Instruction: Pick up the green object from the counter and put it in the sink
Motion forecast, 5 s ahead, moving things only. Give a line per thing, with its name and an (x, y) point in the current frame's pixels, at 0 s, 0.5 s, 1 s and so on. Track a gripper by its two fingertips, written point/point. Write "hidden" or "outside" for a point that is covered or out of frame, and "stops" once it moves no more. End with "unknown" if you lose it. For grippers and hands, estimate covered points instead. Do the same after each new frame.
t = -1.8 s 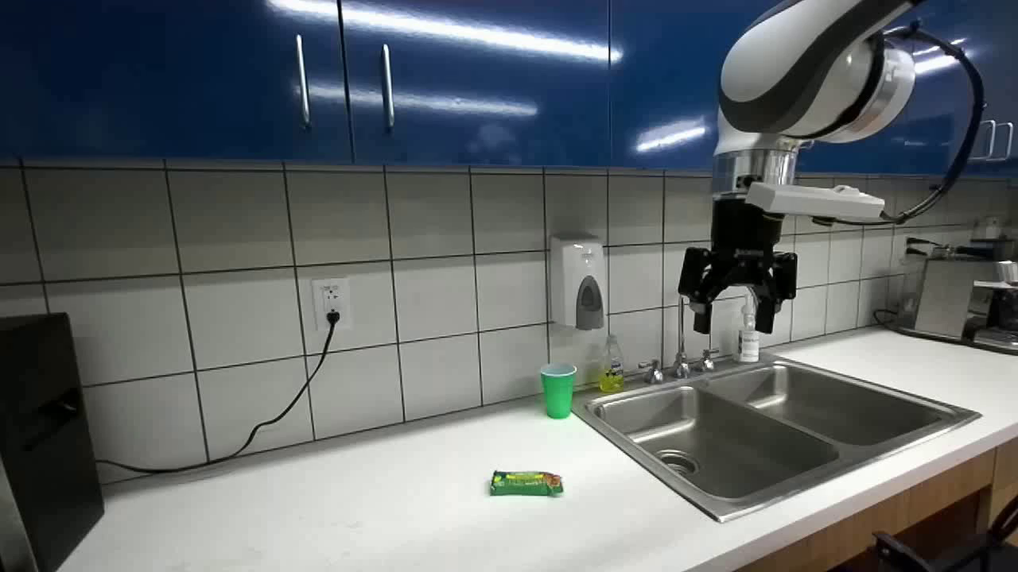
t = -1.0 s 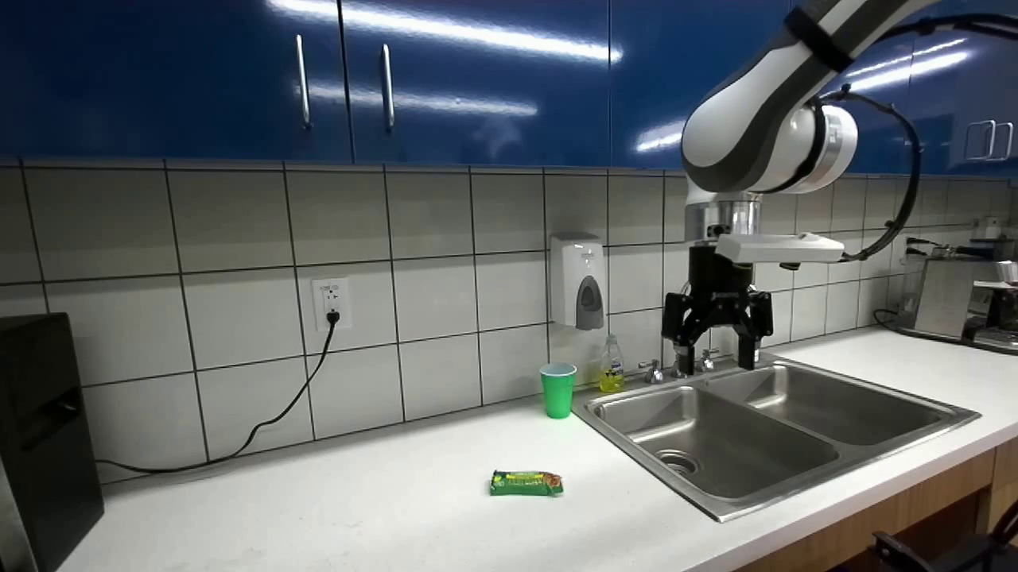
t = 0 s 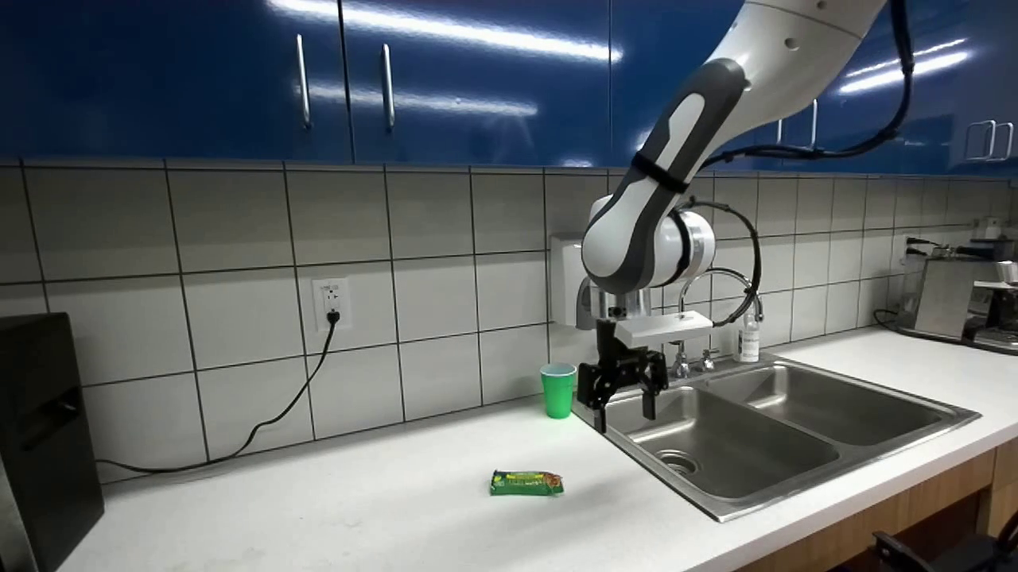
gripper: (646, 416)/(604, 430) (608, 431)/(563, 443) (588, 439)/(541, 449) (577, 448)/(531, 459) (570, 454)/(524, 465) (570, 456)/(524, 467) (567, 457)/(522, 470) (566, 453)/(527, 472) (551, 455)/(522, 479) (549, 454)/(531, 482) (541, 454)/(529, 483)

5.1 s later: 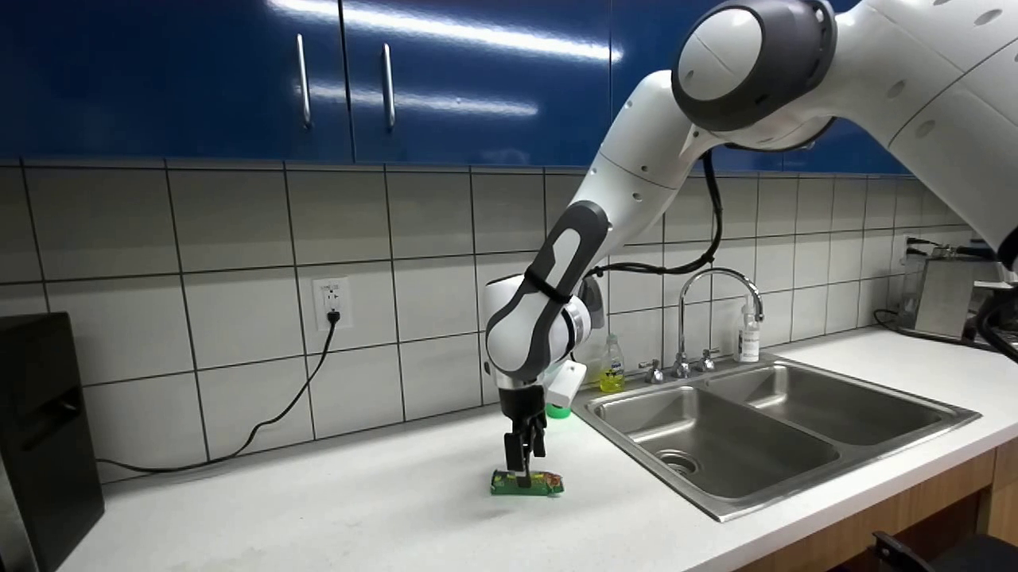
green snack bar packet: (527, 483) (527, 483) (527, 483) (527, 483) (526, 483) (525, 483) (524, 482) (522, 472) (522, 466) (521, 460) (546, 451)
gripper: (538, 456)/(527, 484) (532, 457)/(525, 485) (530, 465)/(523, 493) (530, 469)/(523, 496) (529, 472)/(523, 496) (528, 480)/(525, 492) (528, 480)/(525, 492) (524, 469)/(520, 480) (526, 456)/(519, 468) (527, 458)/(513, 468) (547, 444)/(529, 450)

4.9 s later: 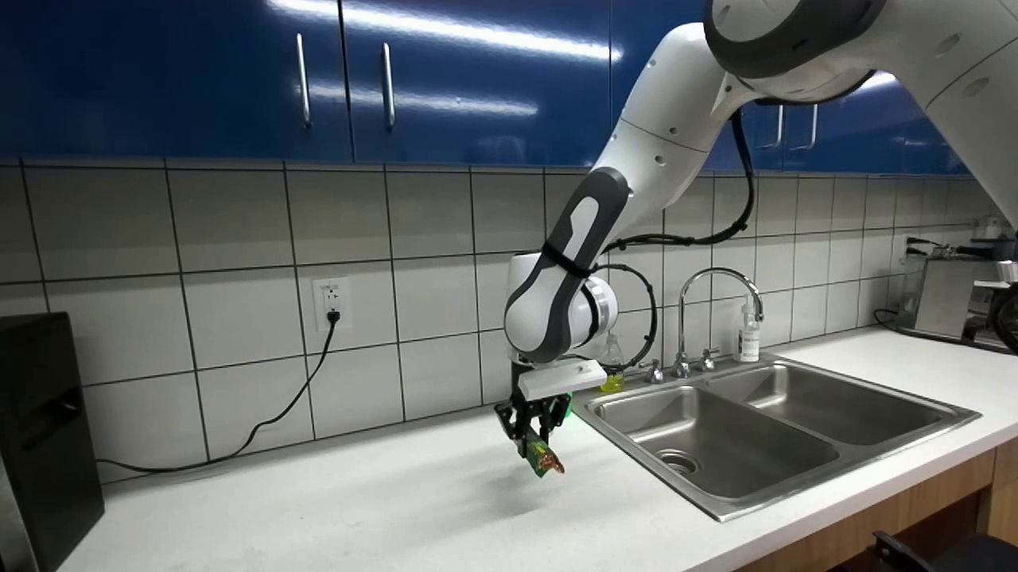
green snack bar packet: (539, 454) (590, 432) (640, 418) (687, 407) (702, 415) (703, 430) (700, 450) (698, 469) (698, 478) stops
gripper: (542, 447)/(524, 454) (594, 424)/(574, 427) (648, 415)/(628, 416) (696, 410)/(675, 409) (711, 414)/(690, 412) (713, 432)/(694, 431) (714, 463)/(695, 462) (710, 477)/(692, 476) (709, 486)/(691, 486) (712, 481)/(680, 480) (706, 450)/(666, 449)

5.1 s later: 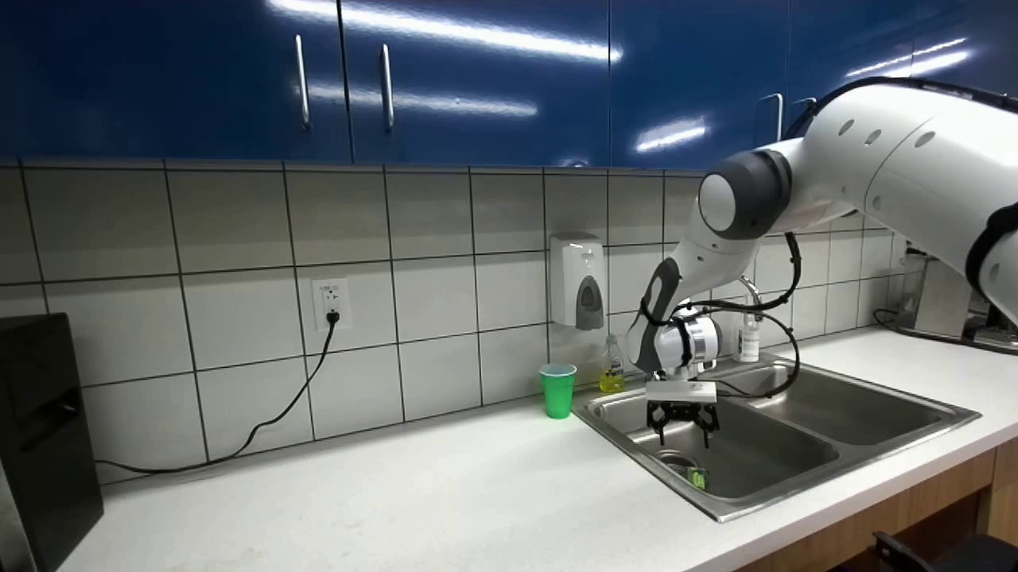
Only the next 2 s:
gripper: (706, 445)/(666, 444) (709, 412)/(666, 410) (695, 414)/(648, 417) (684, 435)/(635, 443) (685, 436)/(635, 445)

